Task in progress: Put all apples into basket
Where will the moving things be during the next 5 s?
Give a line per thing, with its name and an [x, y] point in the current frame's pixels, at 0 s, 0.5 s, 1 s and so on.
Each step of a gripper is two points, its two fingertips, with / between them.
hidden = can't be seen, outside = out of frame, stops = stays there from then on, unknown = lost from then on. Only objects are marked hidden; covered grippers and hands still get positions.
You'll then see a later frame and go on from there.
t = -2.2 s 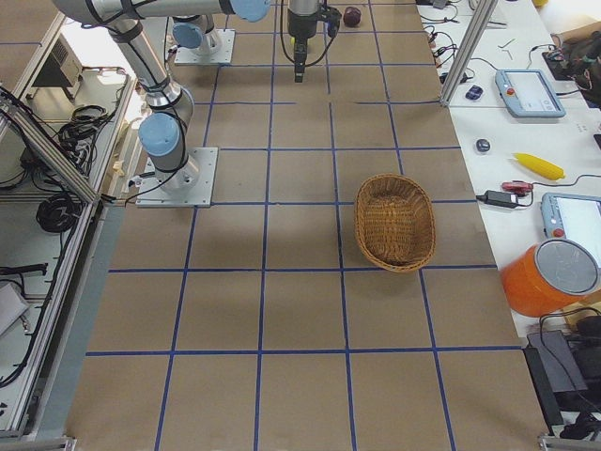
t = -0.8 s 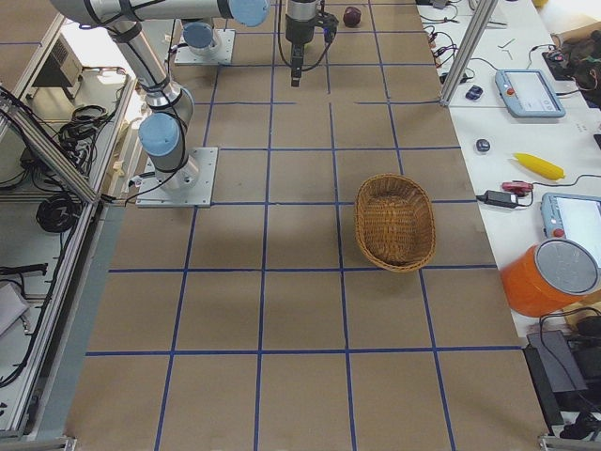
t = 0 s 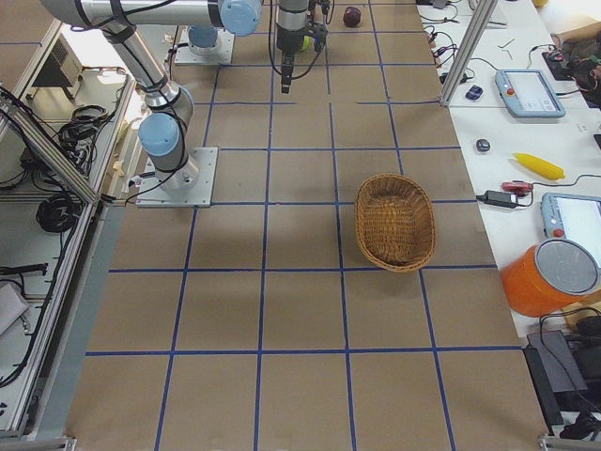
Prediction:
green apple: [301, 42] [309, 50] [316, 57] [322, 65] [325, 76] [329, 87] [331, 93] stops
robot's left gripper: [300, 30]/[302, 41] [301, 37]/[303, 46] [313, 39]/[317, 46] [320, 68]/[327, 76] [327, 86]/[334, 94] [329, 77]/[338, 87] [330, 43]/[334, 56] [323, 9]/[322, 20] outside/[312, 1] [310, 4]/[307, 14] [310, 9]/[309, 18]
robot's right gripper: [287, 74]/[286, 92] [287, 75]/[285, 93] [295, 69]/[293, 88] [307, 62]/[306, 82] [312, 73]/[311, 91] [332, 93]/[332, 111] [333, 87]/[335, 105] [329, 77]/[336, 93] [326, 80]/[333, 95] [325, 81]/[333, 95] [327, 87]/[335, 101]

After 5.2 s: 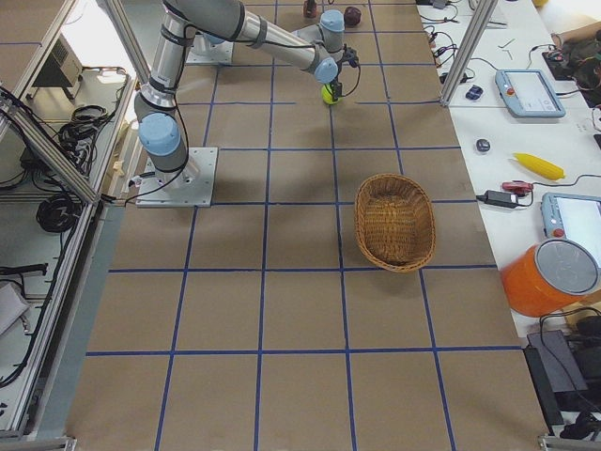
green apple: [331, 93] [359, 103] [381, 133] [394, 204] [391, 222] [387, 236] [384, 248] stops
red apple: [310, 9] [317, 21] [323, 41] [327, 78] [329, 86] [330, 91] [331, 96] hidden hidden [331, 96] [331, 96]
robot's left gripper: [311, 8]/[309, 17] [316, 12]/[318, 20] [324, 41]/[329, 49] [326, 79]/[331, 87] [325, 91]/[331, 101] [334, 74]/[341, 84] [342, 36]/[348, 47] [340, 7]/[341, 19] outside/[347, 7] [352, 8]/[350, 19] [351, 13]/[349, 23]
robot's right gripper: [329, 87]/[337, 100] [350, 85]/[355, 97] [385, 119]/[387, 134] [394, 198]/[400, 216] [384, 237]/[390, 256] [387, 233]/[394, 255] [389, 203]/[398, 228] [369, 126]/[374, 147] [346, 82]/[350, 99] [338, 81]/[344, 96] [327, 89]/[332, 104]

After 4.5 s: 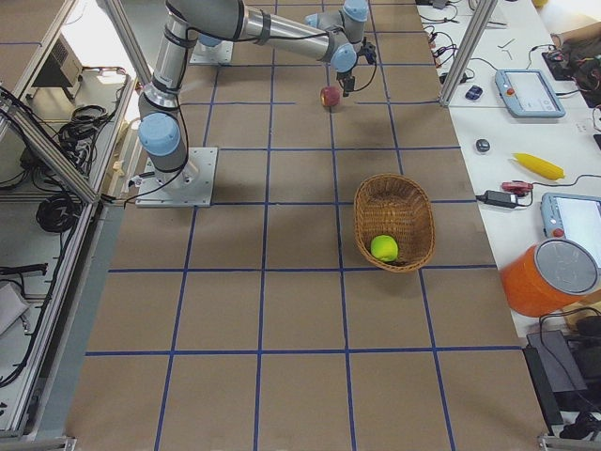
red apple: [331, 96] [331, 96] [331, 96] [345, 99] [360, 120] [377, 173] [387, 207] [388, 217] stops
dark purple apple: hidden hidden [350, 16] [336, 20] [326, 35] [324, 68] [323, 89] [324, 94] stops
robot's left gripper: [352, 7]/[350, 18] [351, 13]/[349, 23] [347, 14]/[346, 22] [332, 20]/[333, 28] [319, 36]/[323, 45] [322, 69]/[327, 78] [319, 88]/[323, 98] [324, 83]/[328, 94] [328, 54]/[329, 65] [318, 12]/[319, 23] outside/[308, 1]
robot's right gripper: [339, 80]/[345, 96] [328, 88]/[333, 103] [324, 90]/[328, 105] [336, 89]/[340, 102] [366, 111]/[367, 125] [380, 174]/[380, 190] [383, 205]/[384, 222] [386, 210]/[389, 229] [385, 175]/[390, 194] [364, 113]/[371, 130] [334, 83]/[340, 99]

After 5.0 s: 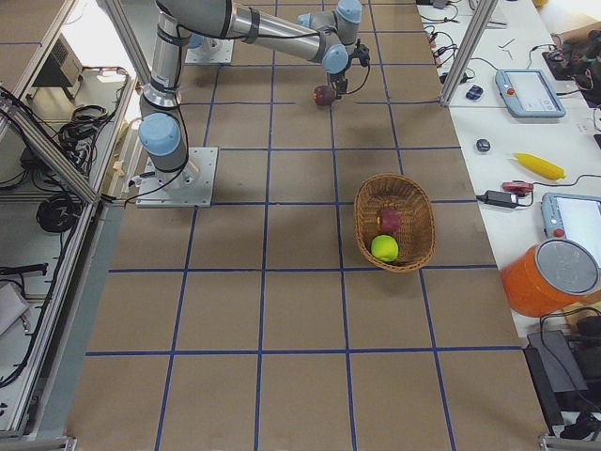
dark purple apple: [324, 95] [324, 95] [325, 95] [352, 95] [380, 130] [395, 172] [397, 191] [398, 193] stops
robot's right gripper: [334, 83]/[339, 99] [324, 84]/[328, 101] [328, 92]/[330, 105] [347, 85]/[349, 99] [391, 120]/[392, 135] [399, 176]/[401, 192] [397, 188]/[399, 204] [394, 182]/[397, 203] [368, 138]/[370, 162] [327, 93]/[327, 115] [313, 68]/[312, 88]

